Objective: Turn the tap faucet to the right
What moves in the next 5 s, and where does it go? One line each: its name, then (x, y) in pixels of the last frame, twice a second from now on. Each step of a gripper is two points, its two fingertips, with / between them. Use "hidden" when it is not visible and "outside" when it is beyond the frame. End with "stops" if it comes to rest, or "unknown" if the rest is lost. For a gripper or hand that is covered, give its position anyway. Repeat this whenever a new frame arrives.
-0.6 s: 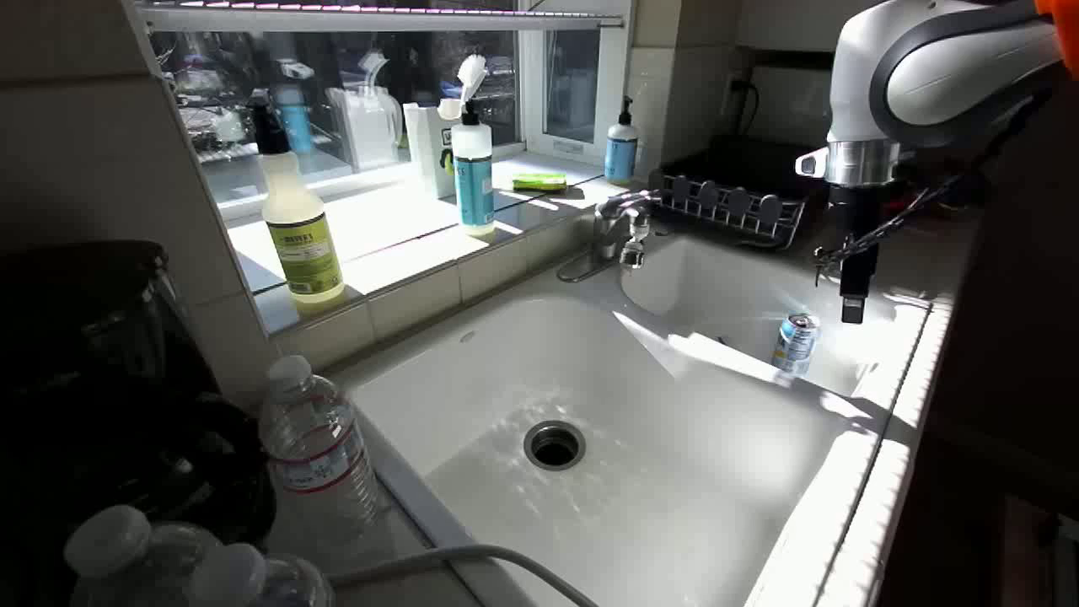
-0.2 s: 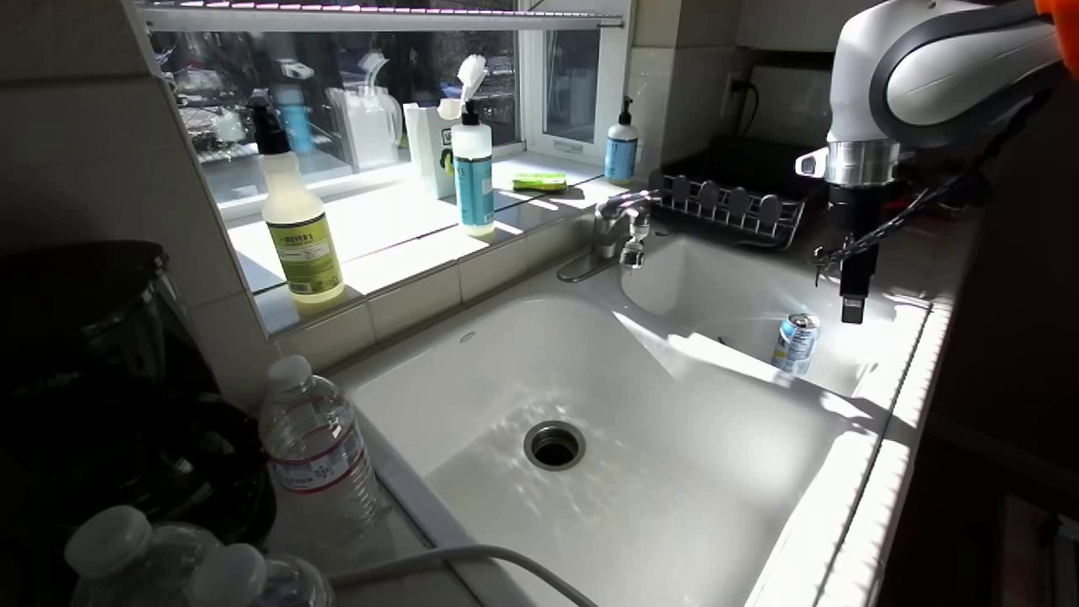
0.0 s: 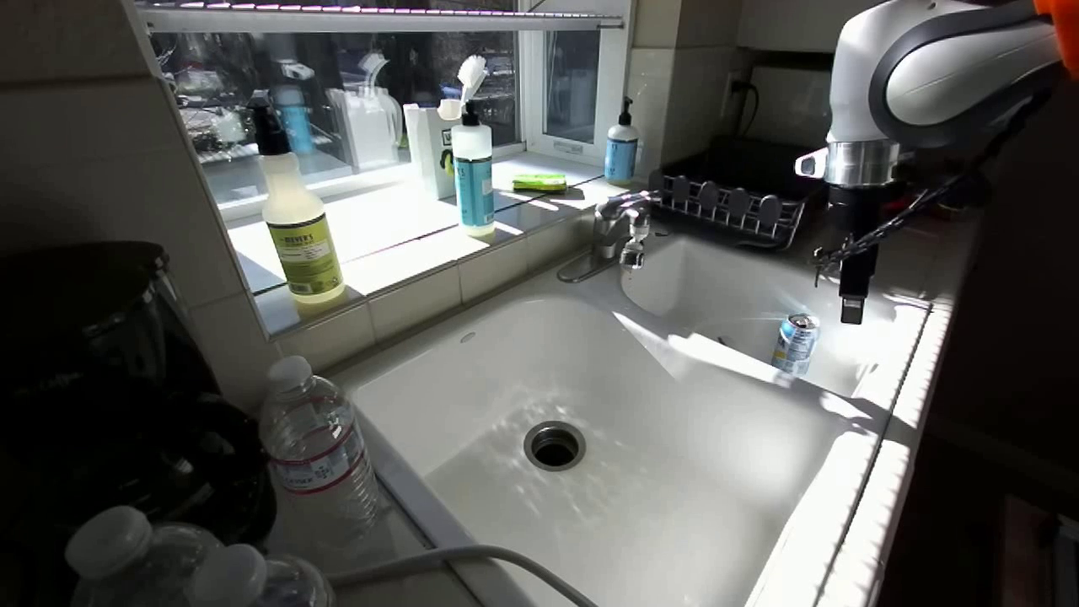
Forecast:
gripper: (856, 295)/(851, 322) (798, 273)/(785, 297) (724, 228)/(701, 248) (696, 218)/(659, 234) (703, 220)/(654, 230) (698, 218)/(647, 225) (684, 217)/(632, 224) (674, 215)/(623, 221) (680, 219)/(630, 226) (679, 218)/(634, 228) (684, 219)/(641, 231)

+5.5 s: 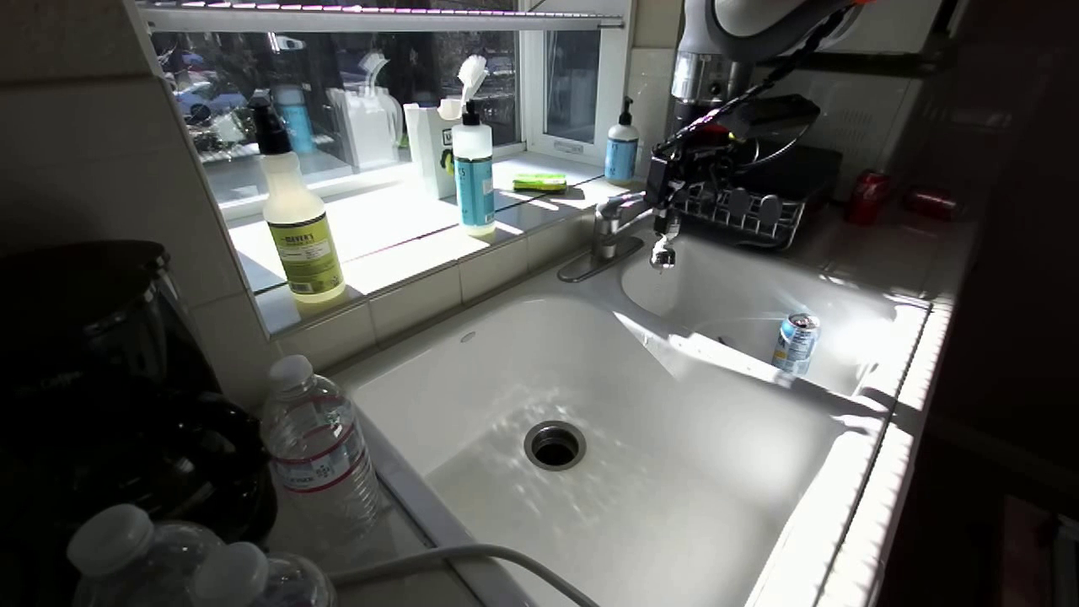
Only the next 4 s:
chrome faucet spout: (639, 229) (651, 227) (663, 224) (672, 222) stops
gripper: (704, 217)/(663, 231) (727, 209)/(693, 230) (752, 203)/(722, 226) (770, 192)/(742, 219) (778, 187)/(750, 214) (796, 179)/(767, 204) (808, 152)/(769, 177) (821, 114)/(771, 140) (830, 101)/(775, 126)

